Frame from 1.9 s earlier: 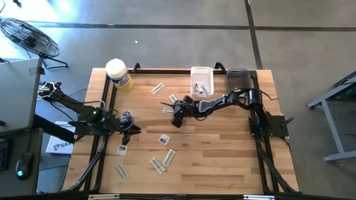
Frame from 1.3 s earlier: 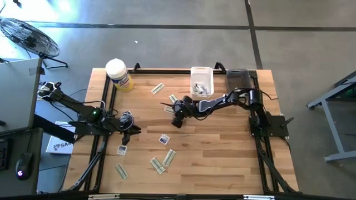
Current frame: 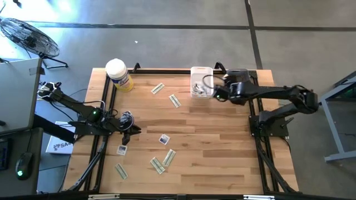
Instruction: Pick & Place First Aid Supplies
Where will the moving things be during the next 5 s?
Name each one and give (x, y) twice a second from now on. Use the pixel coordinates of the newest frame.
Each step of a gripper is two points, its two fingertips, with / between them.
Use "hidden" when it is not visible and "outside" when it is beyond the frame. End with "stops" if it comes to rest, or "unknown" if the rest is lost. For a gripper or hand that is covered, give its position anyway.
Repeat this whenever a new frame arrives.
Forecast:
robot's left gripper: (141, 130)/(141, 132) (141, 130)/(141, 132) (141, 130)/(141, 132) (142, 126)/(142, 128) (147, 123)/(148, 126) (155, 131)/(155, 134) (162, 136)/(162, 142) (163, 136)/(164, 143) (161, 136)/(162, 142) (161, 136)/(161, 142) (160, 138)/(160, 138)
robot's right gripper: (230, 83)/(230, 83) (241, 87)/(241, 87) (240, 89)/(244, 89) (218, 89)/(222, 87) (194, 118)/(197, 114) (189, 128)/(191, 124) (189, 129)/(191, 125) (189, 129)/(191, 125) (189, 129)/(191, 125) (189, 131)/(190, 127) (189, 136)/(190, 132)

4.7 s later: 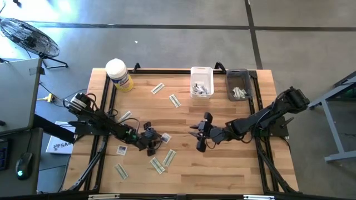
square alcohol wipe packet: (166, 138) (165, 137) (166, 139) (167, 140) (170, 139) (170, 140) (168, 140) (173, 141) (174, 141) (176, 134) (186, 103)
robot's left gripper: (160, 136)/(161, 141) (160, 138)/(160, 138) (164, 136)/(165, 139) (166, 136)/(168, 142) (167, 136)/(167, 138) (167, 136)/(167, 136) (169, 138)/(169, 138) (172, 139)/(172, 139) (173, 140)/(173, 140) (166, 138)/(166, 142) (158, 142)/(159, 146)
robot's right gripper: (189, 133)/(190, 128) (189, 136)/(190, 132) (189, 136)/(190, 131) (189, 135)/(190, 131) (189, 137)/(190, 132) (181, 142)/(182, 137) (174, 143)/(175, 136) (173, 145)/(174, 139) (173, 143)/(174, 142) (175, 142)/(175, 142) (191, 102)/(191, 102)

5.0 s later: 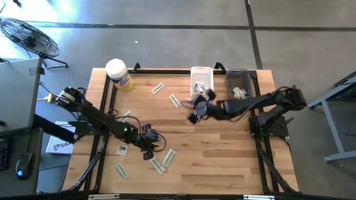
square alcohol wipe packet: (186, 103) (198, 88) stops
robot's left gripper: (158, 142)/(159, 146) (160, 142)/(160, 147) (163, 139)/(163, 144) (140, 153)/(141, 159) (124, 148)/(126, 152) (125, 144)/(130, 150) (124, 145)/(128, 150) (121, 148)/(124, 153) (119, 150)/(123, 155) (115, 151)/(120, 159) (114, 151)/(120, 159)
robot's right gripper: (191, 102)/(191, 102) (202, 90)/(202, 90) (204, 91)/(206, 90) (191, 103)/(194, 99) (186, 128)/(188, 123) stops

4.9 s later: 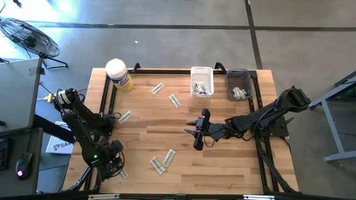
square alcohol wipe packet: hidden hidden hidden hidden hidden (169, 137) (174, 136) (177, 136) (177, 133) (177, 123) hidden
robot's left gripper: (114, 151)/(119, 159) (114, 150)/(120, 157) (116, 152)/(118, 155) (124, 150)/(125, 150) (152, 146)/(152, 146) (172, 136)/(172, 136) (177, 136)/(177, 136) (177, 136)/(178, 137) (177, 135)/(177, 141) (161, 134)/(162, 143) (151, 135)/(153, 143)
robot's right gripper: (185, 130)/(187, 124) (185, 130)/(187, 125) (185, 130)/(187, 125) (184, 131)/(185, 126) (175, 143)/(176, 137) (172, 141)/(173, 133) (170, 146)/(170, 137) (170, 141)/(170, 138) (170, 137)/(170, 137) (179, 115)/(179, 115) (197, 87)/(197, 87)

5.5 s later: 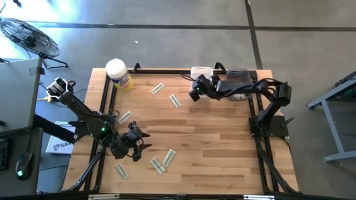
wrapped adhesive bandage: (169, 158) (169, 158) (169, 158) (169, 158) (168, 158) (167, 157) (167, 155) (182, 140) (215, 108) hidden hidden
robot's right gripper: (199, 85)/(201, 84) (192, 91)/(195, 87) (171, 133)/(172, 126) (168, 160)/(167, 151) (171, 159)/(170, 151) (169, 156)/(169, 152) (170, 155)/(170, 153) (183, 140)/(183, 140) (221, 107)/(221, 107) (237, 90)/(237, 90) (238, 87)/(239, 86)

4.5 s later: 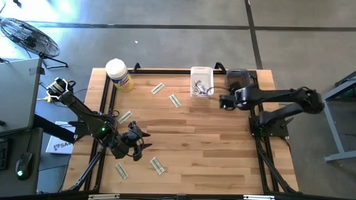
wrapped adhesive bandage: (125, 117) (125, 117) (125, 117) (125, 117) (125, 117) hidden hidden hidden hidden hidden (157, 132)
robot's left gripper: (151, 136)/(153, 144) (151, 136)/(153, 144) (150, 136)/(152, 144) (144, 129)/(148, 136) (131, 117)/(138, 120) (126, 112)/(133, 113) (126, 112)/(133, 113) (130, 113)/(132, 114) (140, 116)/(140, 116) (153, 120)/(153, 120) (165, 133)/(165, 133)
robot's right gripper: (237, 90)/(237, 90) (238, 87)/(239, 86) (233, 89)/(237, 87) (207, 101)/(210, 98) (191, 128)/(192, 124) (186, 135)/(187, 131) (186, 135)/(187, 131) (186, 135)/(187, 131) (186, 135)/(187, 131) (186, 136)/(187, 131) (179, 143)/(180, 138)

